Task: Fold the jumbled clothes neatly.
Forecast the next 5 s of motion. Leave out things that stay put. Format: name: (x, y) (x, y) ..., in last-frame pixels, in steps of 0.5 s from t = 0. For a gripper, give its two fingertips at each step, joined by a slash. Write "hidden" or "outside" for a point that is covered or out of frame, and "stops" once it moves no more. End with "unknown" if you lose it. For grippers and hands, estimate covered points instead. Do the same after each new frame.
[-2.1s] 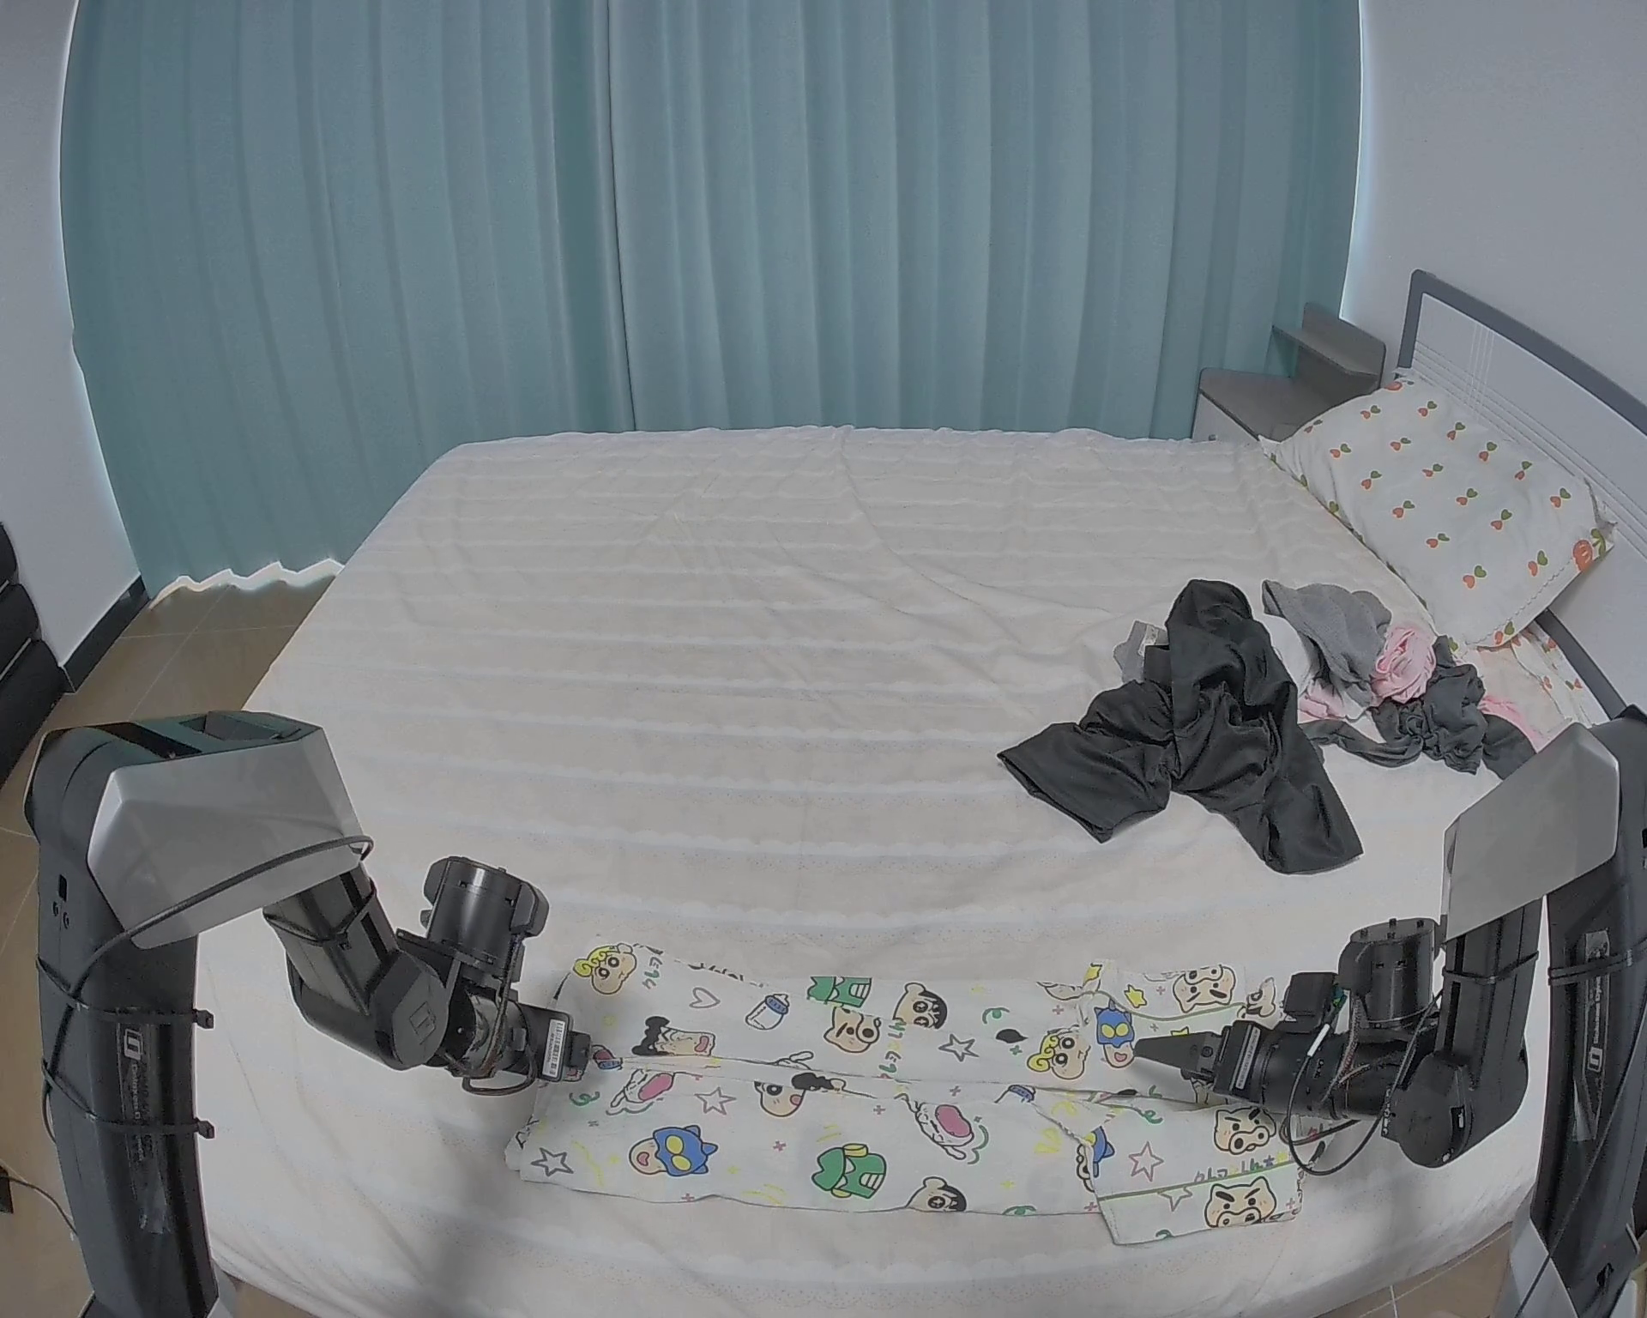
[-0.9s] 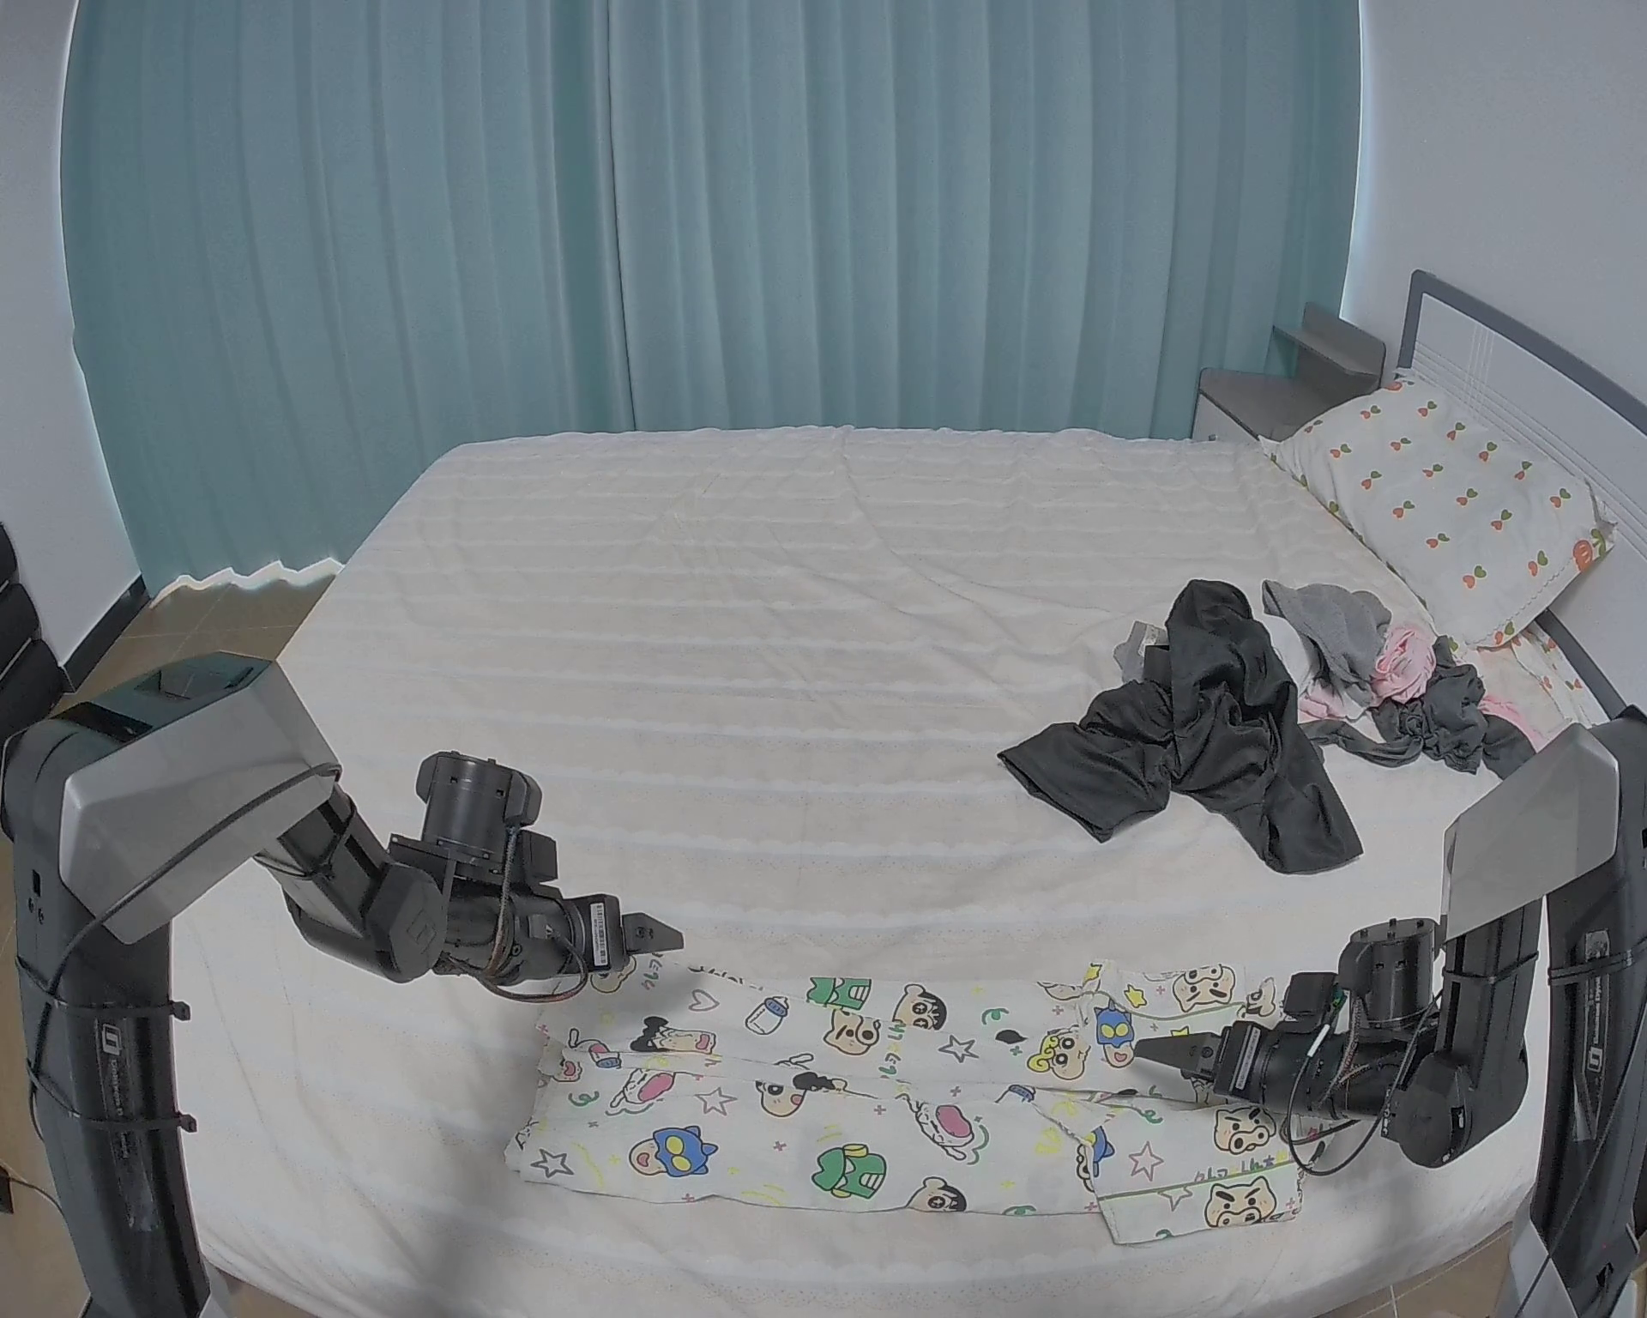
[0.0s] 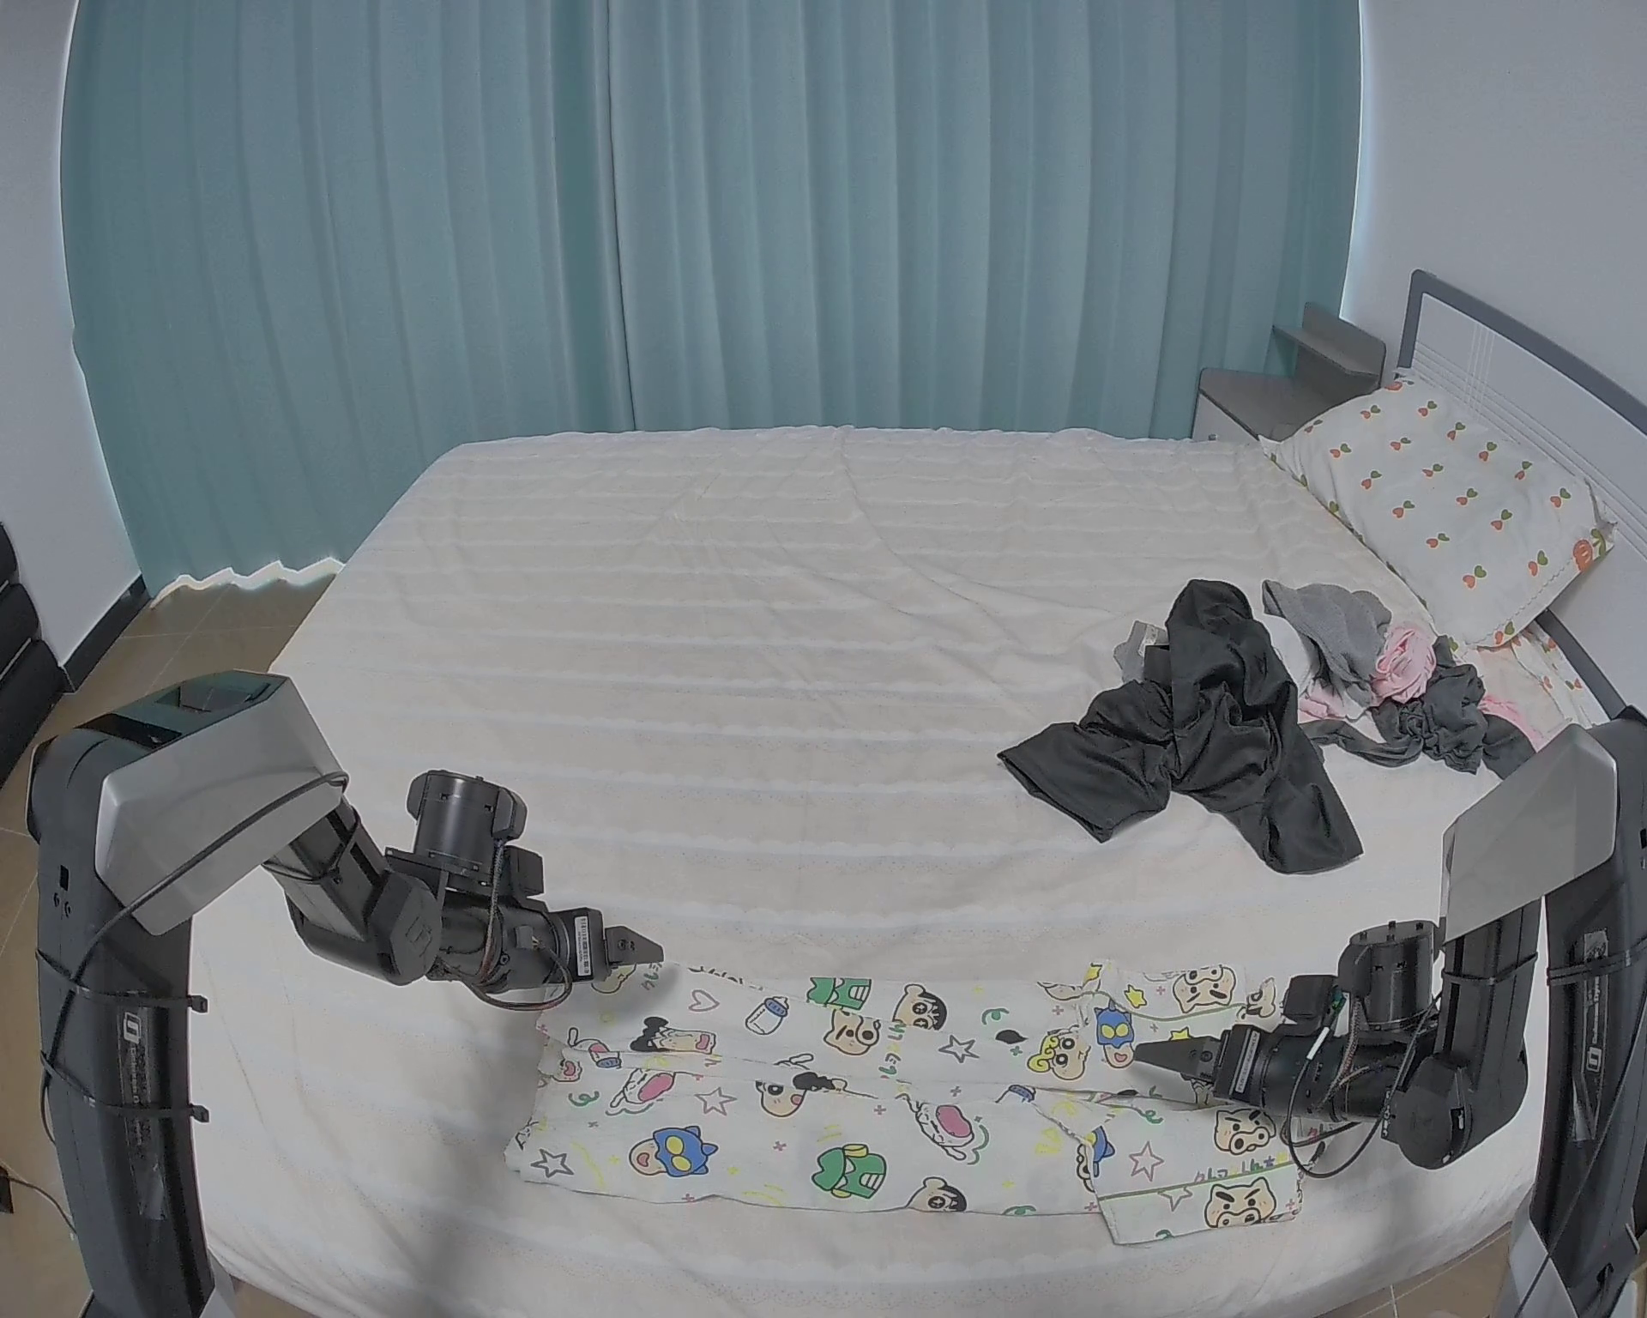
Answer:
robot's left gripper: (561, 968)/(657, 957) (608, 965)/(620, 963) (601, 939)/(605, 938) (586, 933)/(590, 932) (561, 925)/(611, 915) (582, 954)/(677, 939) (618, 955)/(623, 954) (612, 878)/(617, 877) (616, 823)/(620, 822) (602, 834)/(607, 834) (586, 920)/(591, 920)

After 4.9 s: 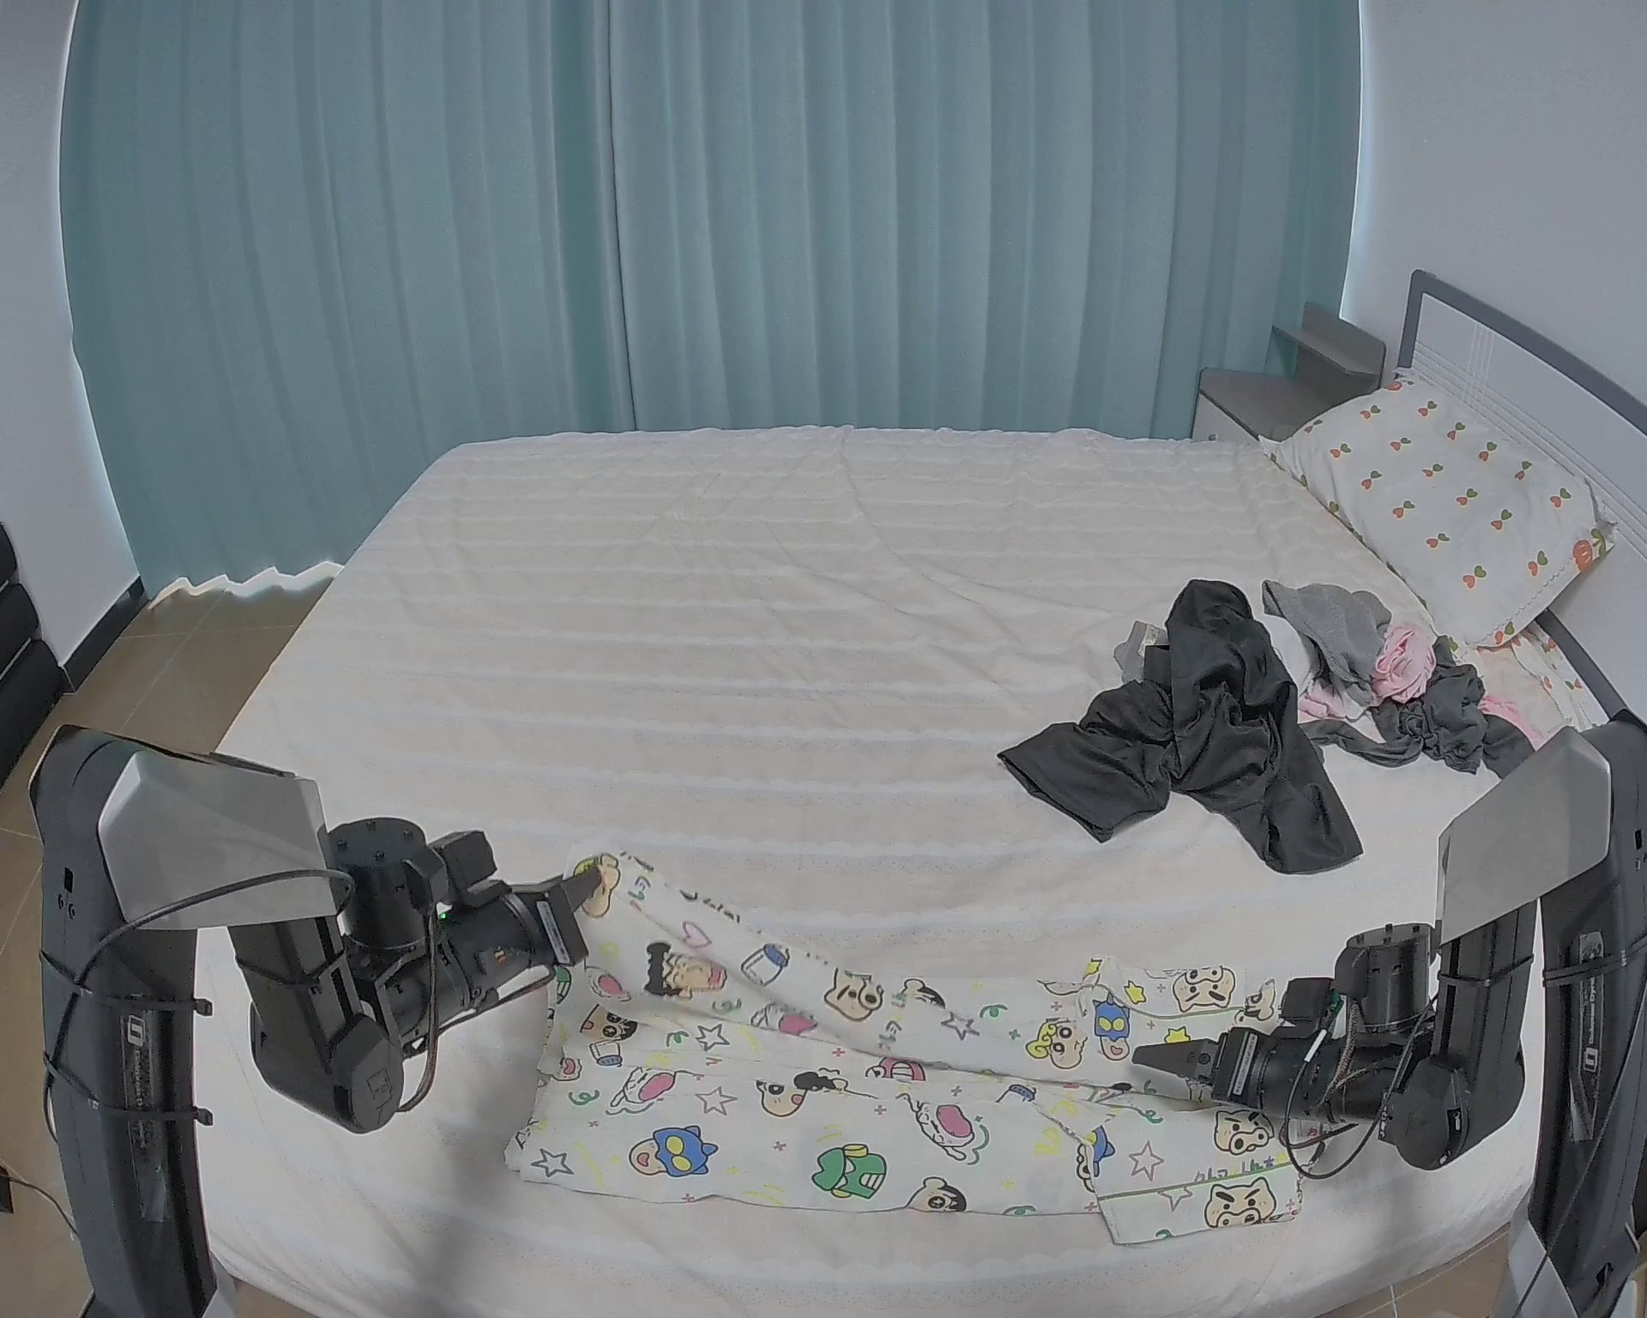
white cartoon-print garment: (921, 1079) (934, 1091) (939, 1097) (939, 1097) (939, 1097) (939, 1097) (939, 1097) (926, 1095) (851, 1087) (735, 1075) (625, 1059)
robot's left gripper: (587, 890)/(591, 890) (570, 1006)/(574, 1006) (559, 1059)/(563, 1059) (496, 1078)/(586, 1090) (484, 1052)/(574, 1034) (511, 1055)/(614, 1052) (577, 1074)/(600, 1075) (572, 1061)/(579, 1061) (483, 1021)/(490, 1019) (336, 1001)/(343, 999) (205, 893)/(210, 890)
robot's right gripper: (1138, 1052)/(1205, 1075) (1139, 1053)/(1206, 1076) (1139, 1054)/(1206, 1076) (1139, 1054)/(1206, 1076) (1139, 1054)/(1206, 1076) (1139, 1054)/(1206, 1076) (1138, 1058)/(1206, 1079) (1142, 1045)/(1208, 1067) (1150, 1028)/(1214, 1052) (1156, 1015)/(1219, 1042) (1157, 1013)/(1219, 1041)

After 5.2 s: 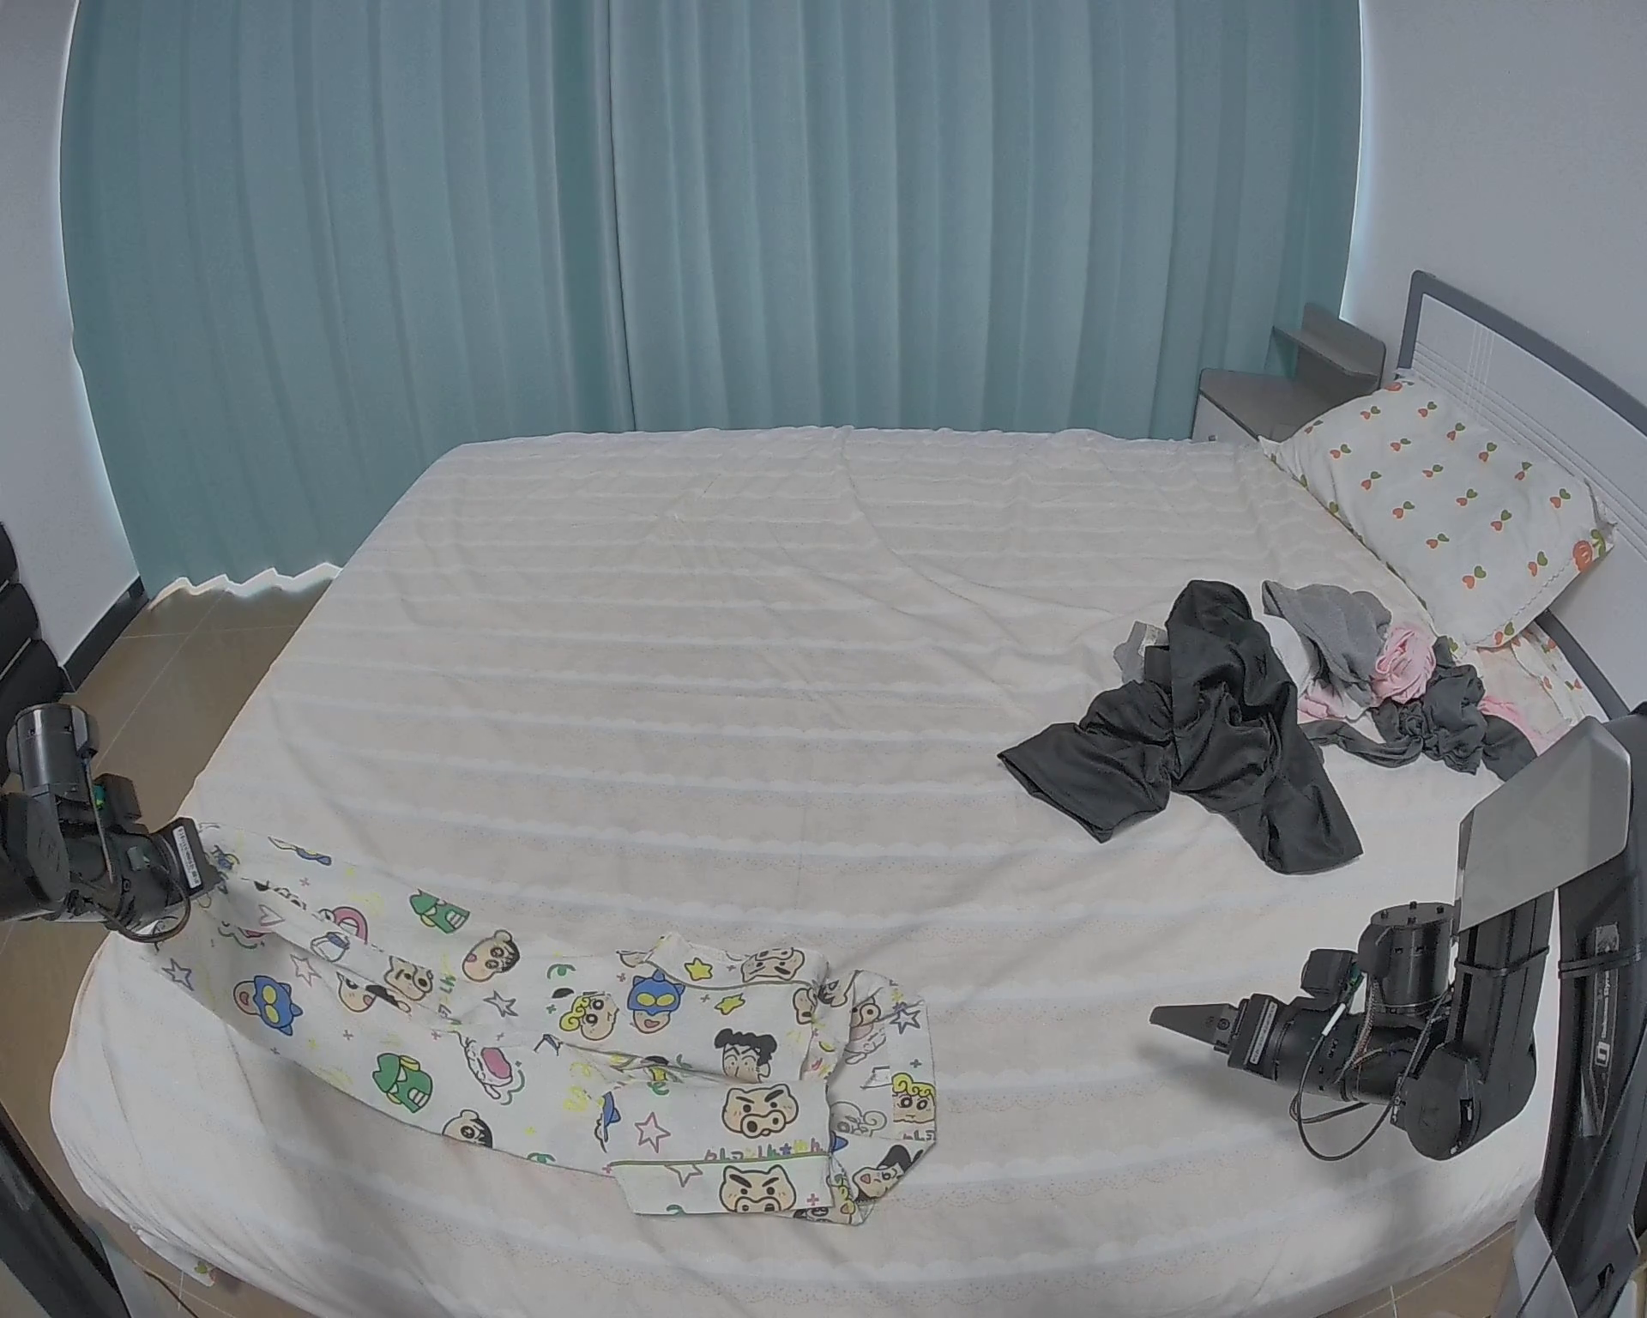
white cartoon-print garment: (582, 1053) (633, 1055) (679, 1060) (721, 1066) (738, 1074) (741, 1076) (745, 1049) (762, 1036) (837, 1037) (894, 1045) (903, 1050)
robot's left gripper: (226, 884)/(232, 881) (423, 882)/(431, 880) (674, 901)/(684, 898) (796, 952)/(808, 949) (736, 990)/(873, 945) (605, 992)/(716, 923) (603, 1024)/(688, 952) (587, 1059)/(666, 999) (565, 1058)/(639, 993) (563, 1085)/(631, 1021) (562, 1085)/(630, 1021)
robot's right gripper: (1157, 1013)/(1219, 1041) (1156, 1014)/(1219, 1042) (1155, 1016)/(1218, 1043) (1155, 1017)/(1217, 1044) (1155, 1018)/(1217, 1045) (1124, 1002)/(1195, 1028) (1075, 1006)/(1145, 1041) (1067, 1012)/(1137, 1048) (1029, 995)/(1108, 1016) (1021, 1079)/(1106, 1071) (1035, 1047)/(1119, 1042)

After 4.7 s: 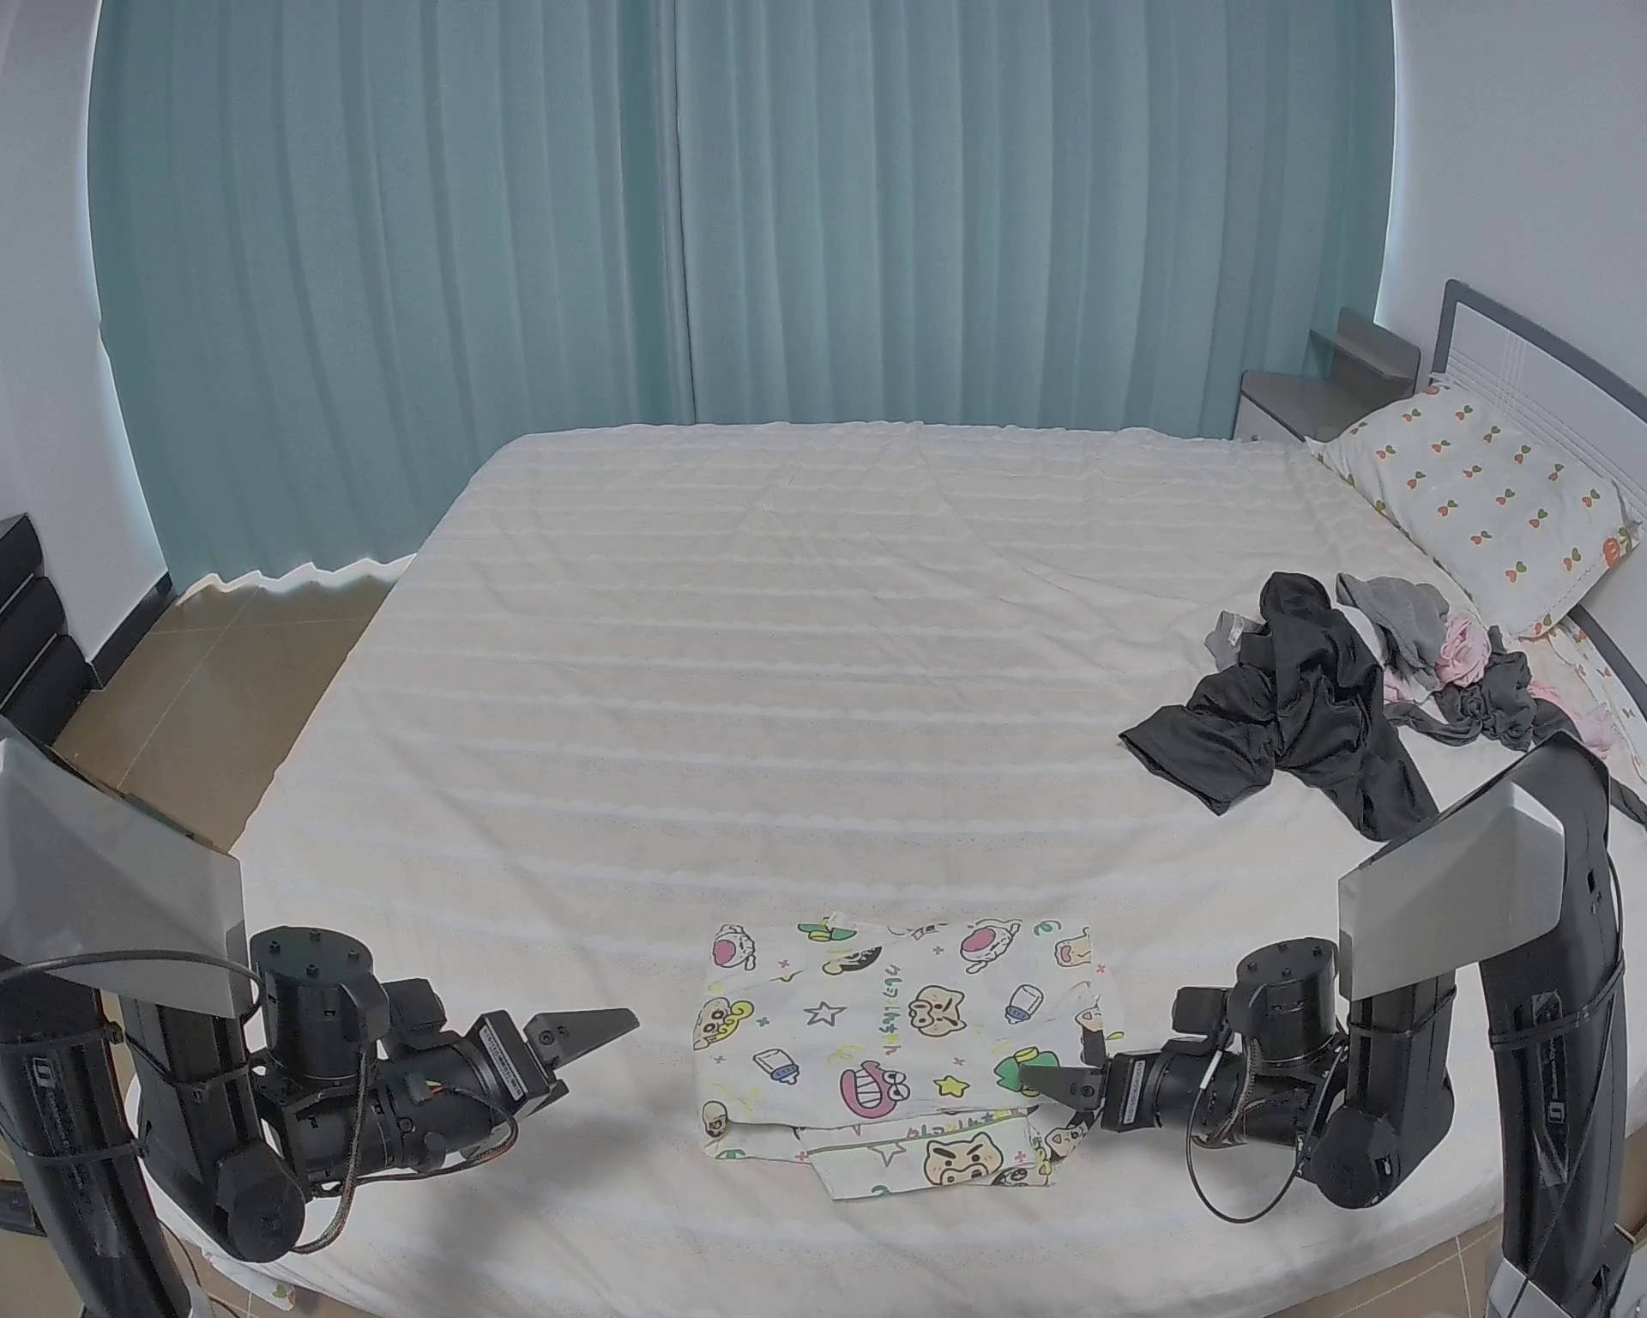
robot's left gripper: (562, 1086)/(630, 1023) (564, 1086)/(631, 1023) (565, 1087)/(632, 1024) (565, 1091)/(633, 1029) (564, 1092)/(632, 1029) (564, 1092)/(632, 1030) (564, 1092)/(632, 1030) (565, 1090)/(634, 1028) (580, 1098)/(648, 1037) stops
robot's right gripper: (1028, 1064)/(1113, 1059) (1025, 1051)/(1109, 1044) (1025, 1076)/(1078, 1066) (1076, 1092)/(1079, 1092) (1109, 1105)/(1111, 1104) (1103, 1146)/(1105, 1145) (1108, 1169)/(1110, 1168) (1103, 1157)/(1161, 1131) (1079, 965)/(1148, 969) (1051, 942)/(1119, 955) (1050, 953)/(1119, 967)

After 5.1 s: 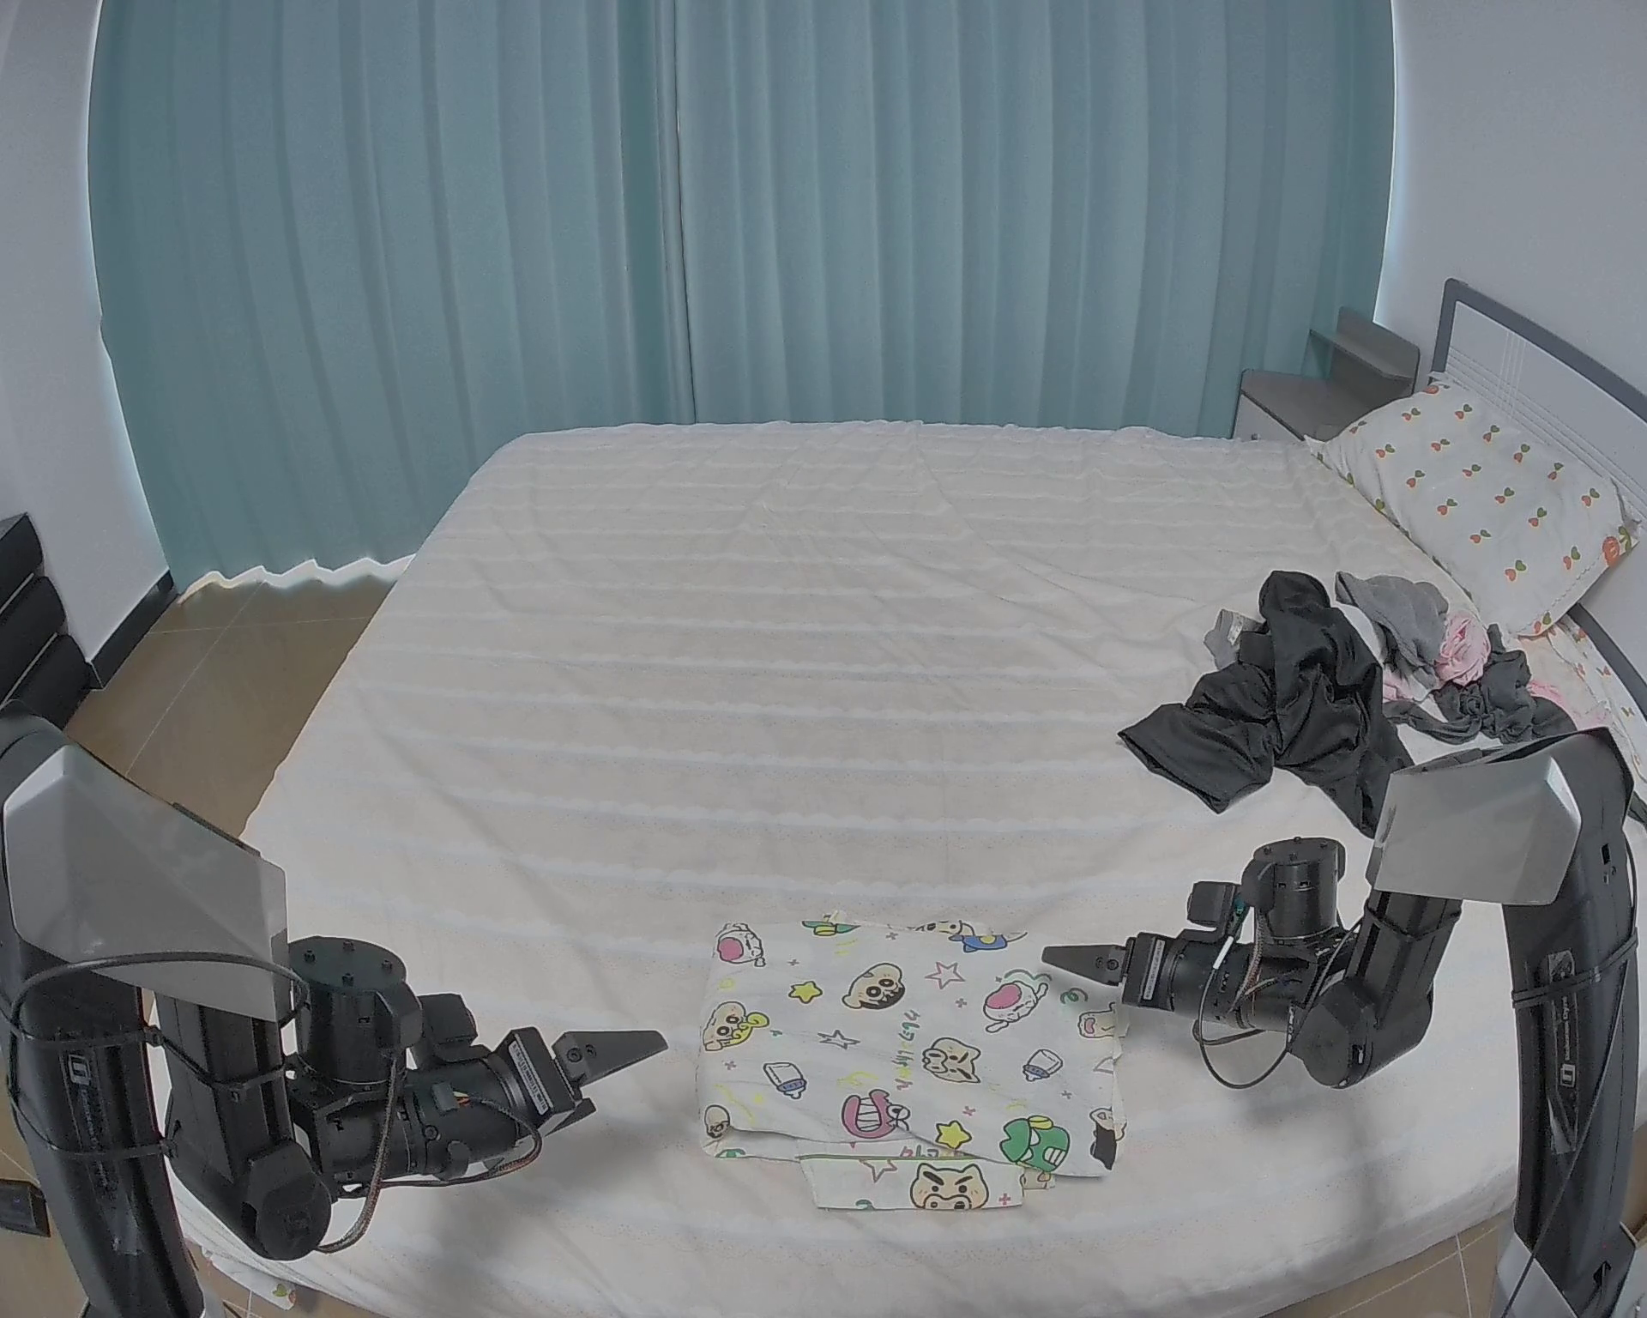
robot's left gripper: (590, 1104)/(658, 1044) (590, 1106)/(659, 1046) (590, 1106)/(659, 1047) (590, 1107)/(659, 1048) (590, 1100)/(666, 1046) (643, 1074)/(748, 1055) (699, 1027)/(805, 1006) (709, 1029)/(814, 1010) (767, 1038)/(778, 1036) (767, 1033)/(778, 1030) (792, 1027)/(804, 1024)
robot's right gripper: (1047, 947)/(1116, 960) (1075, 942)/(1082, 944) (1102, 910)/(1105, 911) (1113, 915)/(1118, 916) (1098, 956)/(1167, 975) (1071, 995)/(1144, 1005) (1045, 1055)/(1123, 1059) (995, 1039)/(1076, 1039) (1025, 1038)/(1030, 1038) (1033, 1029)/(1038, 1030) (1051, 1016)/(1056, 1017)

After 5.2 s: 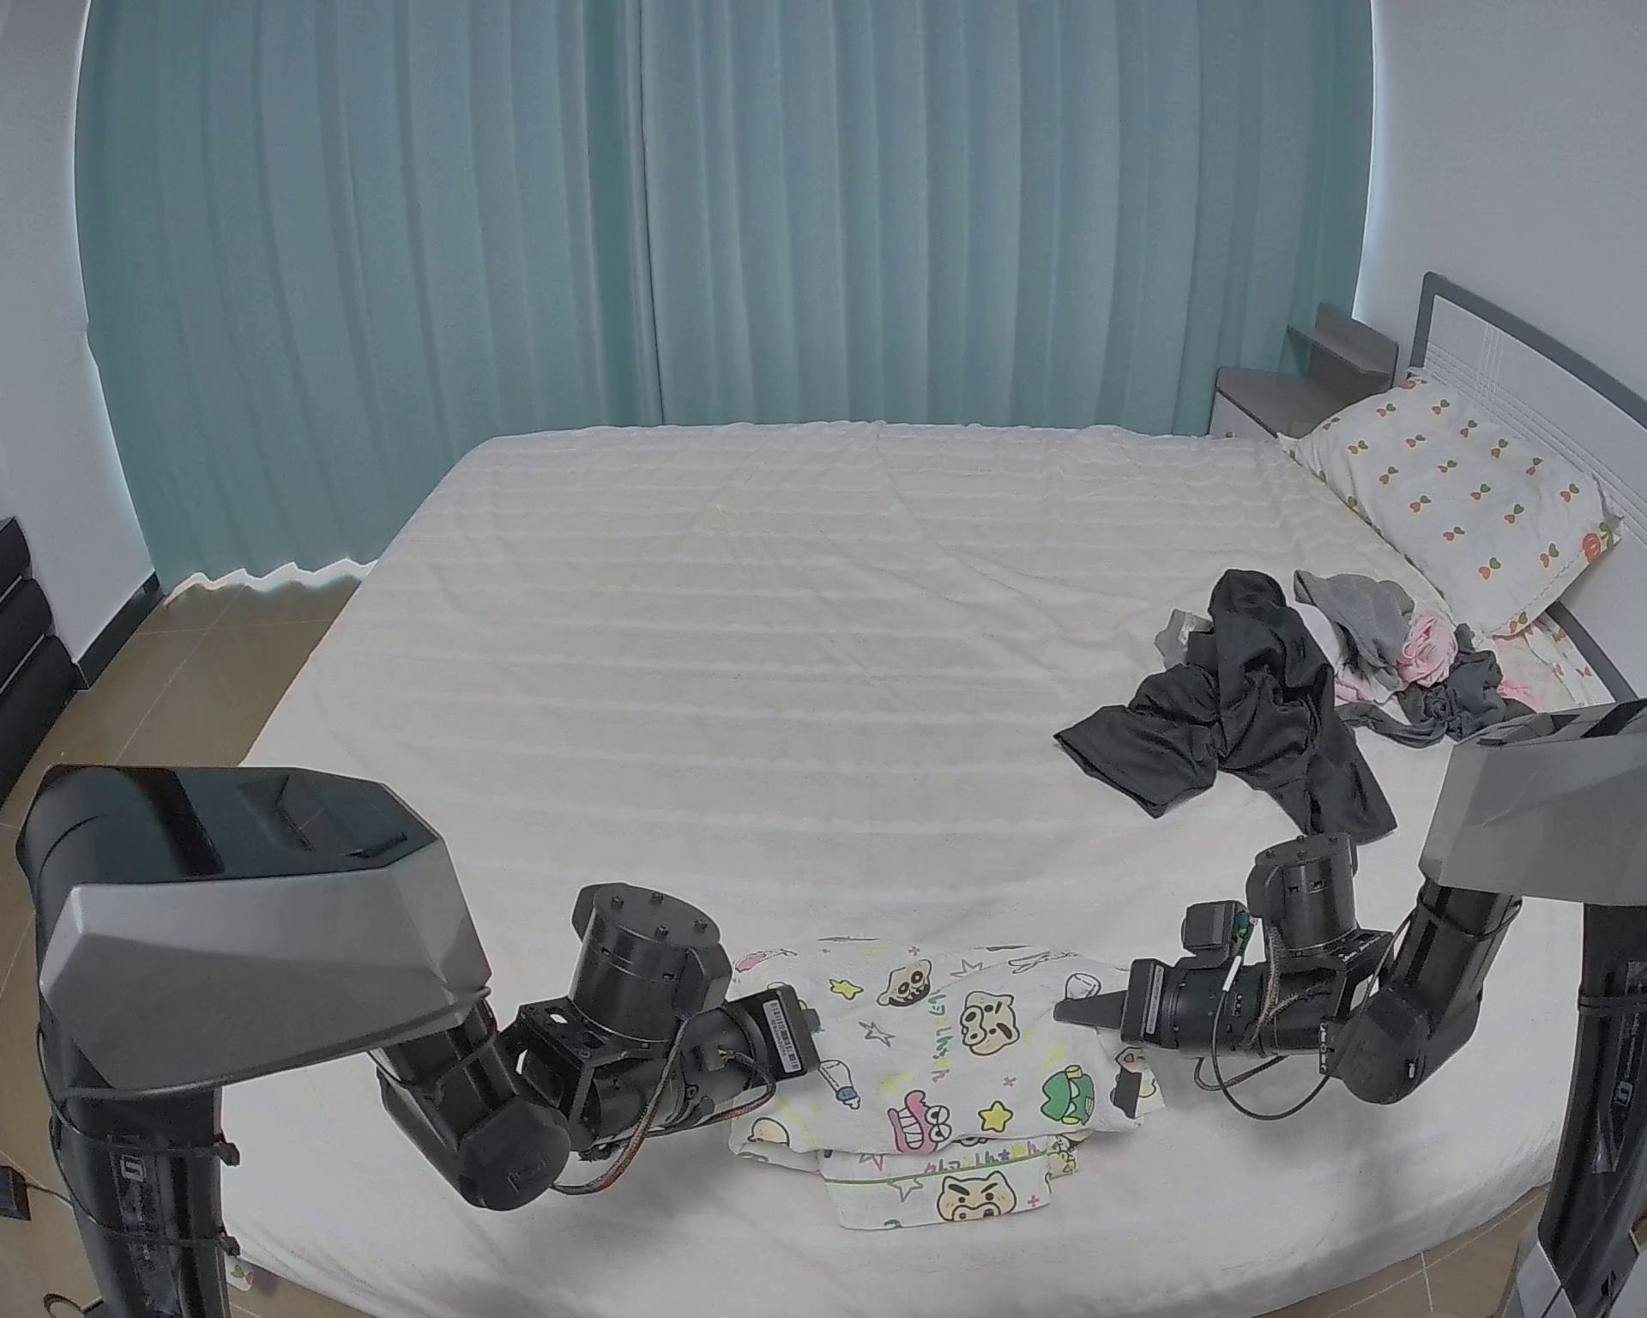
white cartoon-print garment: (944, 1071) (961, 1072) (977, 1073) (974, 1085) (958, 1103) (949, 1113) stops
robot's left gripper: (798, 1019)/(810, 1016) (824, 1021)/(836, 1017) (832, 1026)/(844, 1023) (818, 1032)/(830, 1029) (787, 1067)/(799, 1065) (695, 1114)/(817, 1115) (651, 1133)/(776, 1152) (551, 1003)/(677, 987) (281, 858)/(419, 841) outside/(88, 878) outside/(4, 1038)
robot's right gripper: (1065, 1005)/(1069, 1006) (1085, 993)/(1089, 995) (1094, 992)/(1099, 993) (1093, 1010)/(1098, 1011) (1084, 1054)/(1089, 1054) (1048, 1089)/(1131, 1081) (1096, 1124)/(1192, 1098) (1167, 995)/(1264, 979) (1358, 894)/(1446, 867) (1557, 1007)/(1643, 929) (1555, 1137)/outside

